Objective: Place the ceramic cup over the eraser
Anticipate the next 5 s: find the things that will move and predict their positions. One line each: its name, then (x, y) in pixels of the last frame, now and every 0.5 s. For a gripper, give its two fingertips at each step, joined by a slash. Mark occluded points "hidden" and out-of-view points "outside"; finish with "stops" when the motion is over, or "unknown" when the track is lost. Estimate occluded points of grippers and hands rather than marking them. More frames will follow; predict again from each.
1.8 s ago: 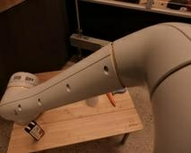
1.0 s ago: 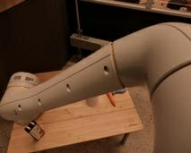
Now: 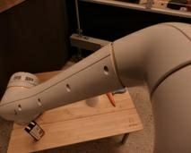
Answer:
robot's right gripper: (24, 121)/(32, 115) (24, 121)/(32, 115) (24, 121)/(32, 115) (24, 121)/(32, 115) (24, 121)/(32, 115) (25, 120)/(33, 114) (39, 99)/(46, 95) (44, 94)/(51, 90) (45, 94)/(52, 90) (64, 87)/(68, 85) (84, 80)/(91, 79)

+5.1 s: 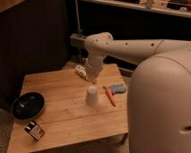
white ceramic cup: (92, 96) (92, 96) (92, 96) (92, 96) (92, 96) (92, 96) (92, 96) (92, 96) (92, 96) (90, 96) (87, 93)
robot's right gripper: (85, 80)/(94, 79) (81, 84)/(100, 81) (77, 92)/(97, 88) (80, 90)/(101, 87) (78, 90)/(98, 87) (80, 89)/(99, 87) (80, 90)/(99, 89) (80, 91)/(98, 90) (80, 93)/(97, 92) (85, 93)/(92, 93) (87, 90)/(89, 90)

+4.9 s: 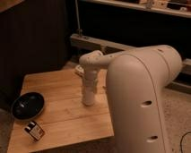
white ceramic cup: (89, 95) (80, 85) (67, 78) (46, 80) (40, 82) (34, 84) (25, 99) (18, 111) (22, 115) (25, 116) (25, 119)
robot's right gripper: (87, 92)/(89, 91) (86, 83)/(87, 82) (68, 71)/(70, 71) (46, 74)/(48, 73) (45, 74)/(46, 73) (35, 76)/(36, 74) (22, 94)/(23, 92) (14, 103)/(15, 101) (18, 108)/(18, 106) (21, 108)/(22, 107) (21, 111)/(22, 109)

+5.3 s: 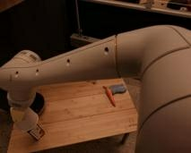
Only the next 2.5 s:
white ceramic cup: (25, 119) (27, 119) (27, 121) (27, 124) (28, 126) (28, 126)
robot's right gripper: (21, 111)/(21, 109) (23, 110)/(24, 108) (21, 113)/(22, 111) (22, 116)/(23, 115) (20, 123)/(24, 113) (15, 131)/(27, 105)

